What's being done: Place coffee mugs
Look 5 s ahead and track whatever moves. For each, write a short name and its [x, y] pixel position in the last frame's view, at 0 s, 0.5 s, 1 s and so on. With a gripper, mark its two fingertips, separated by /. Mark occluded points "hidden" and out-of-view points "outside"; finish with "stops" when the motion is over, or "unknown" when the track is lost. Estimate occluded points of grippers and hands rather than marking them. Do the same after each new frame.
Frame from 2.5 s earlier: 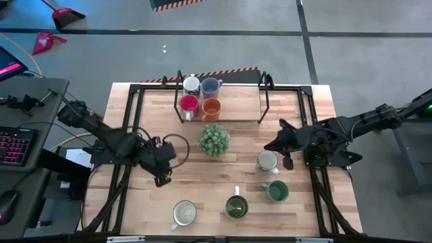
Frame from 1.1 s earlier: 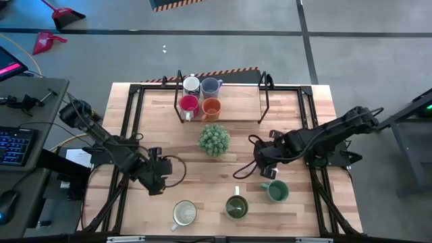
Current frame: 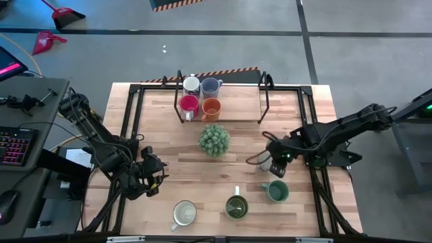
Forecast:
teal green mug: [277, 191] [277, 191] [277, 191] hidden hidden [257, 186] [242, 162] [232, 118] [230, 103] [230, 97] [230, 91]
robot's right gripper: [272, 166]/[274, 162] [283, 182]/[284, 177] [279, 186]/[280, 182] [275, 186]/[276, 182] [272, 183]/[272, 183] [264, 183]/[264, 183] [246, 159]/[246, 159] [237, 112]/[237, 112] [239, 89]/[239, 89] stops

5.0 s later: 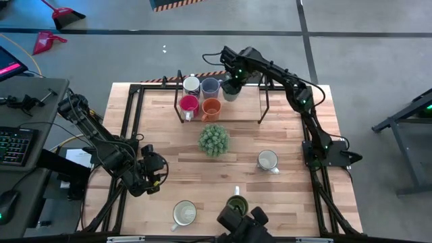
robot's right gripper: [237, 89]/[237, 89] [236, 88]/[236, 88] [237, 88]/[237, 88] [237, 91]/[237, 91] [235, 89]/[235, 89] [235, 89]/[236, 89] [233, 91]/[237, 88] [233, 86]/[238, 83] [235, 88]/[238, 85] [249, 116]/[250, 110] [268, 134]/[270, 128]

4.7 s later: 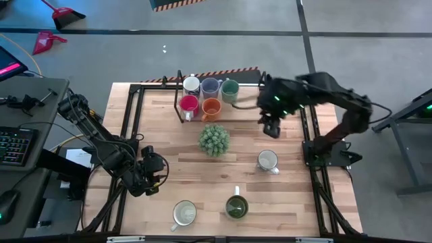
white mug with olive interior: [236, 206] [236, 206] [236, 206] [236, 206] [236, 206] [236, 206] [237, 206] [236, 205] [235, 190] [235, 167] [242, 124]
robot's left gripper: [165, 166]/[167, 175] [169, 170]/[170, 179] [172, 169]/[174, 178] [177, 165]/[179, 174] [172, 168]/[174, 177] [170, 169]/[171, 178] stops
robot's right gripper: [260, 122]/[261, 115] [261, 144]/[263, 138] [243, 157]/[244, 153] [244, 174]/[244, 168] [240, 193]/[240, 187] [240, 199]/[241, 193] [236, 200]/[237, 195] [234, 197]/[236, 193] [226, 190]/[226, 189] [235, 151]/[235, 151] [245, 109]/[246, 109]

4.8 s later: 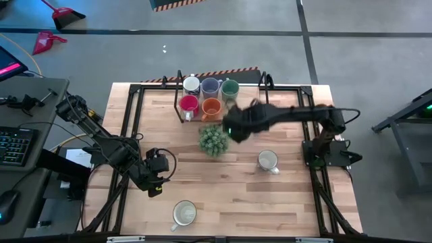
white mug with olive interior: [239, 132] [247, 113] [249, 102] [250, 98] [251, 95] [251, 97] [250, 97] [250, 95] stops
robot's right gripper: [242, 120]/[243, 119] [248, 104]/[248, 104] [251, 96]/[251, 96] [250, 88]/[250, 88] [248, 88]/[248, 88] [246, 91]/[246, 91] [245, 88]/[245, 87] stops

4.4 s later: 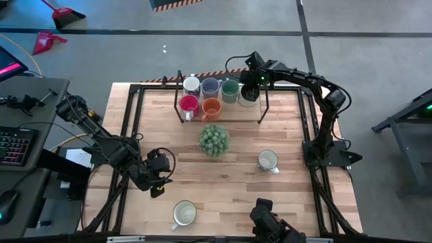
robot's left gripper: [171, 172]/[172, 181] [171, 172]/[172, 181] [171, 172]/[172, 181] [171, 172]/[172, 181] [163, 171]/[164, 180] [159, 175]/[159, 183] [160, 174]/[161, 182] [168, 184]/[171, 192] [178, 196]/[181, 203] [179, 197]/[182, 204] [182, 202]/[185, 209]
robot's right gripper: [245, 89]/[245, 88] [245, 89]/[246, 85] [245, 85]/[246, 81] [247, 81]/[248, 77] [256, 100]/[257, 96] [280, 139]/[281, 135] [278, 156]/[280, 152] [281, 155]/[282, 151] [280, 150]/[281, 145] stops

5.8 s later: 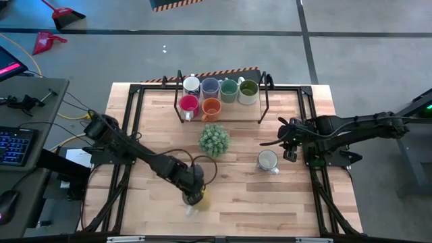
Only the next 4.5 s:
yellow mug with white interior: [196, 199] [215, 173] [228, 148] [232, 148] [230, 170] [234, 174] [234, 176] [234, 177] stops
robot's left gripper: [194, 189]/[194, 190] [213, 166]/[213, 166] [221, 133]/[221, 133] [226, 140]/[226, 140] [227, 164]/[227, 164] [232, 165]/[233, 165] [232, 169]/[232, 169] [233, 166]/[233, 167] [232, 170]/[232, 170] [231, 170]/[232, 170]

